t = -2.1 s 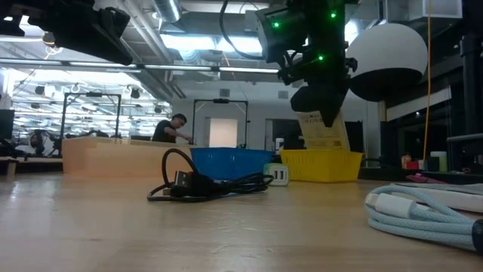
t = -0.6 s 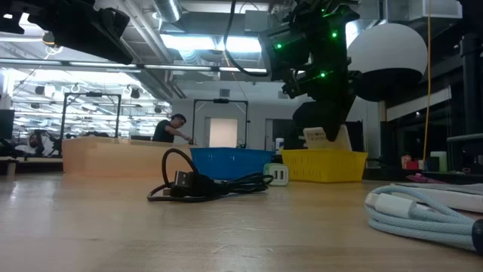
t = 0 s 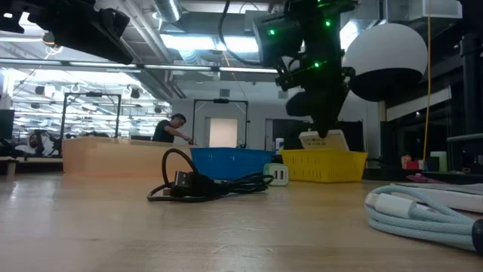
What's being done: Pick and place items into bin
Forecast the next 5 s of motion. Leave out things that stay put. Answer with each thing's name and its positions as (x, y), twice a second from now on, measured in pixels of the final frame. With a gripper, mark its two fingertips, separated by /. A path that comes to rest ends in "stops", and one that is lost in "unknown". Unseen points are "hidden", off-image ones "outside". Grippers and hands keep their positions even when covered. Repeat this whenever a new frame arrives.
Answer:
robot's left gripper: (130, 62)/(130, 62) (130, 62)/(130, 62) (130, 62)/(130, 62) (123, 61)/(122, 61) (108, 60)/(108, 60) (109, 60)/(108, 60) (109, 59)/(109, 59) (120, 39)/(120, 39) (148, 28)/(148, 27) (182, 42)/(182, 42) (213, 83)/(213, 83)
robot's right gripper: (325, 136)/(332, 128) (323, 135)/(330, 127) (311, 101)/(318, 95) (303, 97)/(313, 94) (267, 90)/(271, 97) (274, 95)/(273, 101) (272, 101)/(267, 105) (300, 119)/(287, 116) (313, 104)/(307, 107) (325, 98)/(321, 102) (324, 97)/(321, 100)

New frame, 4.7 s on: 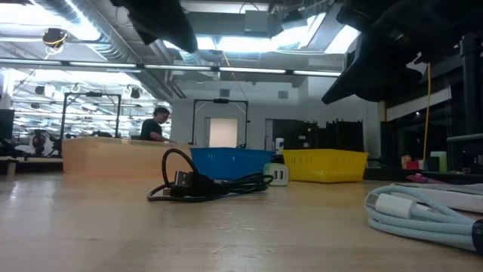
black USB cable: (207, 182) (207, 182) (207, 182) (207, 182) (209, 183) (207, 170) (198, 137) (188, 104) (186, 73) (199, 69) (210, 86)
robot's left gripper: (195, 52)/(195, 52) (219, 107)/(219, 106) (228, 109)/(235, 102) (227, 133)/(237, 127) (211, 191)/(218, 196) (204, 202)/(205, 204) (160, 162)/(158, 164) (184, 111)/(181, 110) (184, 67)/(181, 65) (200, 80)/(198, 78) (211, 91)/(210, 90)
robot's right gripper: (327, 100)/(323, 102) (323, 95)/(321, 100) (335, 113)/(331, 116) (324, 102)/(321, 105) (314, 102)/(313, 105) (313, 102)/(312, 105) (313, 102)/(312, 105) (313, 101)/(311, 104) (310, 97)/(309, 101) (307, 93)/(306, 97) (304, 91)/(304, 95)

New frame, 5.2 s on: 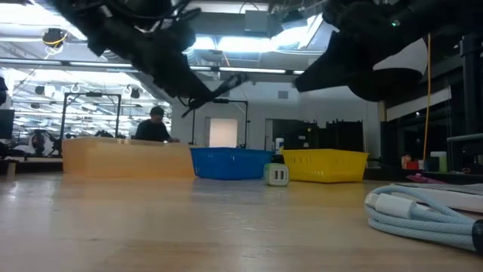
black USB cable: (212, 93) (227, 107) (230, 120) (234, 132) (234, 140) (232, 141) (232, 157) stops
robot's left gripper: (212, 99)/(212, 98) (228, 112)/(229, 112) (229, 115)/(231, 115) (231, 133)/(233, 133) (232, 144)/(234, 145) (230, 145)/(233, 145) (230, 145)/(233, 145) (233, 132)/(236, 132) (216, 88)/(217, 86) (192, 94)/(191, 93) (193, 93)/(193, 93)
robot's right gripper: (295, 85)/(297, 90) (282, 73)/(284, 76) (275, 69)/(279, 71) (273, 69)/(277, 71) (273, 69)/(277, 71) (273, 69)/(277, 71) (273, 69)/(277, 71) (273, 69)/(277, 71) (273, 70)/(277, 71) (274, 72)/(278, 73) (282, 72)/(287, 75)

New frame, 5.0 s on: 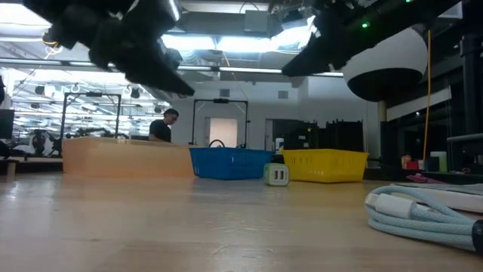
pink coiled cable: (436, 181) (436, 181) (436, 181) (436, 181) (436, 181) (434, 181) (428, 180) (415, 168) (392, 139) (369, 109) (348, 79)
robot's left gripper: (193, 93)/(193, 93) (182, 82)/(182, 82) (186, 88)/(186, 88) (188, 91)/(188, 91) (188, 91)/(188, 91) (187, 91)/(187, 91) (187, 91)/(187, 91) (187, 91)/(187, 91) (187, 91)/(187, 91) (184, 95)/(184, 95) (176, 69)/(176, 69)
robot's right gripper: (282, 72)/(287, 75) (344, 115)/(352, 120) (401, 131)/(415, 132) (423, 161)/(442, 160) (429, 190)/(451, 192) (419, 188)/(439, 191) (431, 190)/(438, 191) (438, 189)/(438, 189) (434, 156)/(434, 156) (389, 111)/(389, 111) (336, 81)/(336, 81)

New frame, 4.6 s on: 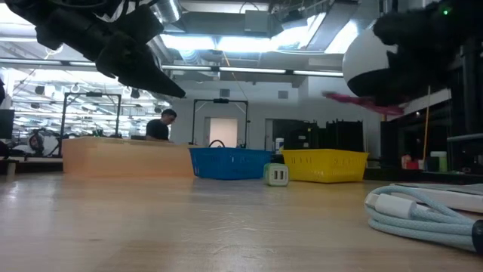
pink coiled cable: (365, 104) (344, 73) (324, 42) (310, 25) (305, 28) (285, 30) (239, 36) (224, 33) (223, 29) (219, 28) (218, 29)
robot's left gripper: (184, 96)/(184, 96) (173, 64)/(172, 64) (177, 32)/(177, 32) (179, 38)/(179, 38) (181, 43)/(179, 38) (183, 45)/(179, 33) (205, 43)/(201, 30) (219, 29)/(215, 14) (220, 26)/(217, 12) (221, 19)/(220, 15) (220, 21)/(220, 20)
robot's right gripper: (378, 107)/(378, 107) (331, 72)/(331, 72) (319, 33)/(319, 33) (310, 27)/(310, 27) (306, 34)/(306, 34) (300, 43)/(300, 43) (244, 48)/(244, 48) (226, 49)/(226, 49) (227, 45)/(227, 45) (220, 41)/(220, 41) (220, 43)/(220, 43)

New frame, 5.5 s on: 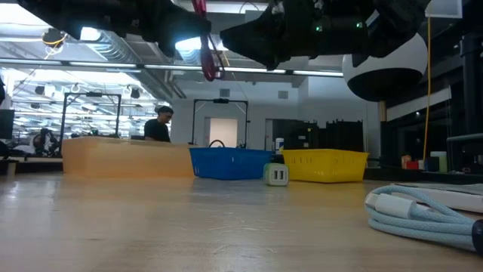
pink coiled cable: (207, 36) (169, 54) (149, 74) (135, 95) (134, 112) (136, 127) (137, 138) hidden hidden hidden hidden
robot's left gripper: (211, 28)/(210, 28) (175, 51)/(175, 51) (151, 75)/(151, 75) (144, 95)/(144, 95) (143, 105)/(144, 105) (138, 130)/(139, 130) (135, 143)/(136, 143) (140, 142)/(143, 142) (150, 107)/(150, 106) (111, 79)/(111, 79) (54, 90)/(54, 90)
robot's right gripper: (222, 35)/(222, 42) (253, 37)/(252, 47) (264, 47)/(264, 47) stops

